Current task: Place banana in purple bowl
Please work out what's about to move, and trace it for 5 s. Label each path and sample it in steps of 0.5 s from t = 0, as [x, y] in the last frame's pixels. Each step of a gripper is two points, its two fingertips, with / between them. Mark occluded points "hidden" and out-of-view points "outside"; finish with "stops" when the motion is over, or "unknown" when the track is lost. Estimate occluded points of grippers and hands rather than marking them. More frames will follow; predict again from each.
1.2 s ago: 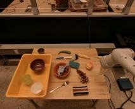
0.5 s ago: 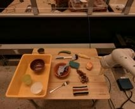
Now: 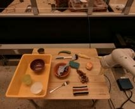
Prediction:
yellow banana: [84, 56] [84, 56] [84, 56] [84, 56] [84, 56] [84, 56] [84, 56] [84, 56] [84, 56] [84, 57] [83, 54]
robot's right gripper: [99, 72]/[95, 58] [99, 72]/[95, 58] [99, 72]/[95, 58] [95, 64]/[92, 51] [89, 55]/[87, 43] [84, 55]/[85, 44] [85, 58]/[86, 47] [84, 59]/[85, 50] [83, 60]/[85, 52] [84, 59]/[84, 55] [84, 56]/[84, 54]

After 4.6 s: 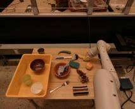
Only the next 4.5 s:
yellow banana: [84, 57] [83, 53] [78, 50] [75, 55] [74, 54] [63, 51] [48, 49] [32, 52] [27, 58] [35, 61]
robot's right gripper: [84, 58]/[84, 56] [84, 55]/[84, 53] [80, 51]/[80, 49] [77, 55]/[76, 52] [77, 55]/[76, 52] [66, 50]/[65, 47] [52, 48]/[50, 45] [36, 51]/[34, 49] [29, 56]/[27, 54] [38, 60]/[35, 58]

